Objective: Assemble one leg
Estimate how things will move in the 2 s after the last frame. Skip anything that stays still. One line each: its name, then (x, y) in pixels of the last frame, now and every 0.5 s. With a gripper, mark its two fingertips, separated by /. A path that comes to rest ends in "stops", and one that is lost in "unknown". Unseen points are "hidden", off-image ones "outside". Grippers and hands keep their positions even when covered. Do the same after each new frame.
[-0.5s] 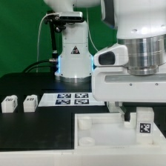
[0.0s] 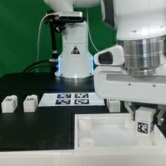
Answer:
white table leg with marker tags: (145, 126) (146, 126) (145, 126) (136, 126) (135, 126)
white square tabletop: (115, 132) (116, 131) (114, 129) (107, 131) (107, 131)
robot gripper: (134, 120)/(156, 124) (141, 121)/(153, 129) (147, 121)/(152, 133) (148, 119)/(153, 131) (154, 108)/(162, 118)

